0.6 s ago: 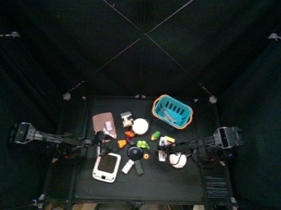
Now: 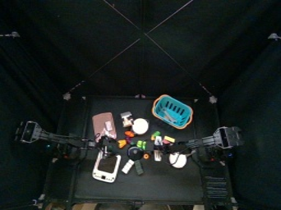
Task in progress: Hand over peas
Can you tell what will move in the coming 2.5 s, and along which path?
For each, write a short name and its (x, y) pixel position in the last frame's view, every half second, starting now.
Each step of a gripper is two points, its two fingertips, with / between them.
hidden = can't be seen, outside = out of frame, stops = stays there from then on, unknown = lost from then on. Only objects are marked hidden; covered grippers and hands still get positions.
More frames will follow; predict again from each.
green toy peas: (143, 148) (133, 150) (129, 151) (127, 151) stops
robot's left gripper: (119, 144)/(118, 155) (126, 147)/(124, 157) (128, 147)/(126, 157) (129, 147)/(128, 156) stops
robot's right gripper: (148, 153)/(148, 146) (136, 155)/(136, 149) (129, 156)/(129, 149) (129, 156)/(129, 149) (129, 157)/(129, 148) (131, 159)/(130, 149)

